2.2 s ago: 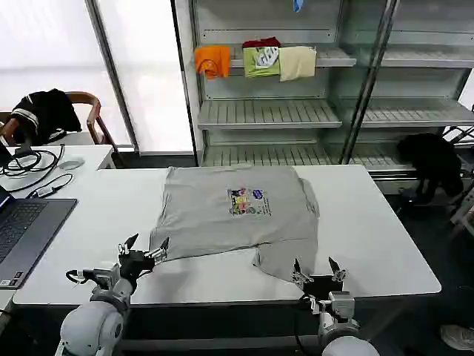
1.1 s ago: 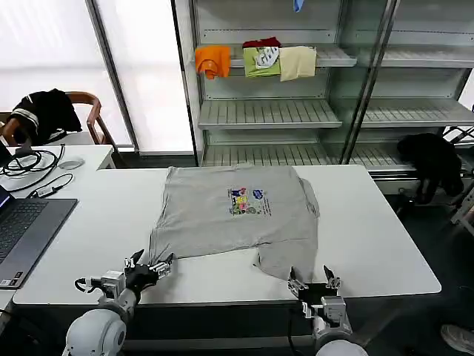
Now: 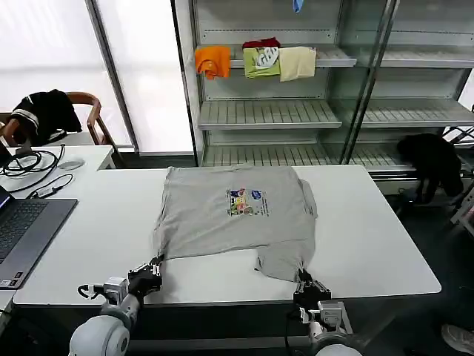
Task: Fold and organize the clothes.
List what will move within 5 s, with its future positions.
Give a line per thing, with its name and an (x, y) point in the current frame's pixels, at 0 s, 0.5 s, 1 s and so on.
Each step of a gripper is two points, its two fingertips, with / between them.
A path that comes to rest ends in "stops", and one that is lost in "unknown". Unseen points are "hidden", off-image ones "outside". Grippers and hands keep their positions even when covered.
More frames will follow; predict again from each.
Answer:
grey printed T-shirt: (237, 215) (237, 213) (237, 206) (235, 197) (235, 195) stops
robot's left gripper: (163, 257)/(164, 257) (160, 237)/(161, 237) (161, 216)/(162, 216) (163, 197)/(164, 197) (164, 186)/(164, 186) (154, 187)/(176, 186) (158, 187)/(179, 187) (155, 187)/(177, 187) (155, 194)/(178, 195) (155, 198)/(178, 199) (150, 202)/(173, 203)
robot's right gripper: (301, 263)/(301, 263) (305, 236)/(305, 236) (305, 203)/(305, 203) (297, 175)/(297, 175) (290, 163)/(290, 163) (276, 168)/(299, 168) (276, 162)/(298, 166) (283, 167)/(305, 172) (293, 177)/(317, 179) (302, 189)/(326, 189) (300, 197)/(323, 196)

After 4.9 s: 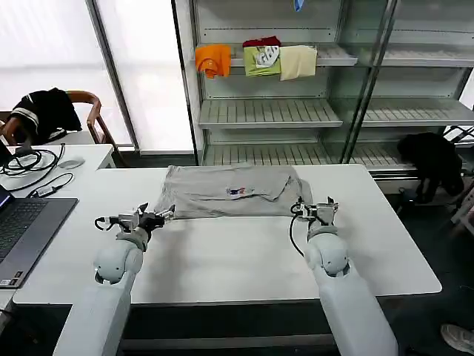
grey printed T-shirt: (235, 192) (235, 192) (235, 193) (235, 194) (237, 197) (238, 200) (241, 218) (244, 235) (244, 241) (243, 243) (242, 244)
robot's left gripper: (151, 202)/(174, 203) (150, 206)/(173, 206) (162, 213)/(162, 213) (163, 219)/(164, 219) (162, 217)/(162, 217) (154, 218)/(154, 218) (150, 241)/(150, 241) (151, 264)/(151, 264) (137, 271)/(165, 273) (132, 252)/(161, 253) (132, 206)/(160, 209)
robot's right gripper: (301, 195)/(324, 194) (296, 203)/(319, 201) (305, 207)/(305, 207) (304, 210)/(304, 210) (310, 200)/(310, 200) (316, 209)/(316, 209) (324, 238)/(324, 238) (329, 263)/(329, 263) (316, 274)/(346, 277) (331, 246)/(362, 251) (340, 191)/(369, 194)

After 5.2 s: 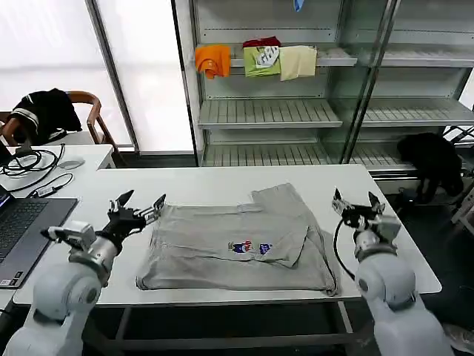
robot's left gripper: (137, 188)/(164, 192) (160, 173)/(183, 176) (161, 185)/(183, 187) (165, 197)/(186, 199) (163, 201)/(184, 204) (163, 202)/(176, 203) (173, 207)/(174, 207) (176, 205)/(177, 205) (175, 198)/(176, 198) (169, 197)/(169, 197) (166, 209)/(166, 209)
robot's right gripper: (332, 167)/(360, 168) (297, 139)/(321, 138) (283, 161)/(303, 158) (278, 175)/(298, 172) (276, 181)/(296, 178) (275, 186)/(295, 182) (288, 187)/(288, 187) (288, 185)/(288, 185) (286, 169)/(286, 169) (291, 168)/(291, 168) (295, 190)/(295, 190)

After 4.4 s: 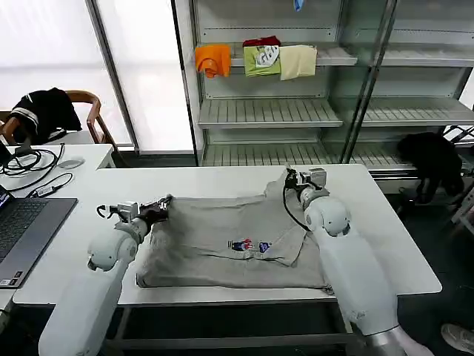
grey printed T-shirt: (240, 240) (240, 247) (240, 254) (240, 258) (240, 258) (240, 259) (240, 259) (241, 259) (242, 259) (239, 258) (190, 253)
robot's left gripper: (171, 196)/(171, 196) (166, 206)/(166, 206) (167, 224)/(167, 224) (169, 235)/(170, 235) (158, 232)/(181, 238) (155, 223)/(180, 229) (150, 231)/(175, 233) (159, 241)/(170, 241) (168, 248)/(169, 248) (168, 248)/(168, 248) (125, 238)/(125, 238)
robot's right gripper: (289, 165)/(289, 165) (294, 184)/(294, 184) (304, 218)/(304, 218) (315, 237)/(315, 237) (298, 246)/(324, 244) (316, 229)/(344, 228) (326, 219)/(356, 219) (328, 216)/(360, 216) (333, 212)/(364, 212) (331, 209)/(362, 209) (330, 208)/(361, 208)

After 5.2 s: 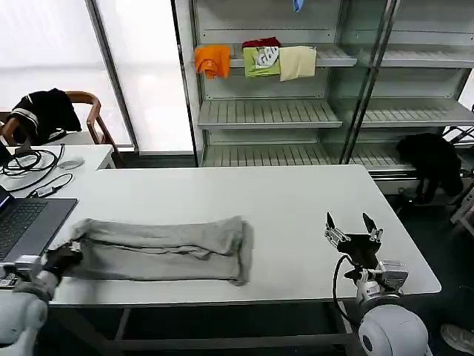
grey printed T-shirt: (159, 251) (107, 244) (130, 245) (144, 245) (147, 245) stops
robot's left gripper: (85, 231)/(85, 231) (25, 210)/(25, 210) (95, 215)/(95, 215) (148, 222)/(148, 222) (161, 220)/(185, 228) (179, 225)/(203, 232) (178, 207)/(201, 205) (122, 213)/(145, 207) (102, 229)/(125, 222) (104, 237)/(126, 232) (119, 239)/(120, 239)
robot's right gripper: (330, 208)/(361, 209) (332, 210)/(364, 211) (332, 218)/(363, 219) (330, 225)/(361, 227) (325, 232)/(356, 234) (320, 231)/(349, 232) (311, 227)/(340, 227) (307, 222)/(336, 220) stops

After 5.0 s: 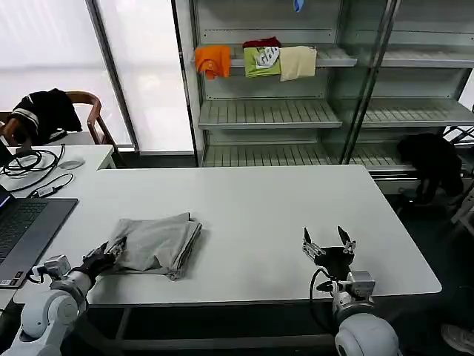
grey printed T-shirt: (150, 245) (149, 245) (107, 238) (95, 233) (127, 232) (160, 230) (183, 230) (192, 232) (201, 234) stops
robot's left gripper: (119, 239)/(120, 239) (119, 238)/(119, 238) (74, 224)/(74, 224) (35, 207)/(35, 207) (65, 202)/(65, 202) (175, 202)/(175, 202) (217, 210)/(240, 216) (230, 206)/(254, 209) (179, 200)/(205, 201) (141, 200)/(168, 200) (134, 202)/(162, 201)
robot's right gripper: (306, 224)/(335, 222) (308, 221)/(337, 219) (306, 221)/(335, 219) (307, 222)/(336, 220) (312, 224)/(340, 222) (316, 229)/(344, 229) (310, 232)/(338, 232) (296, 231)/(323, 231) (264, 224)/(286, 228) (233, 215)/(255, 220) (231, 221)/(247, 225)

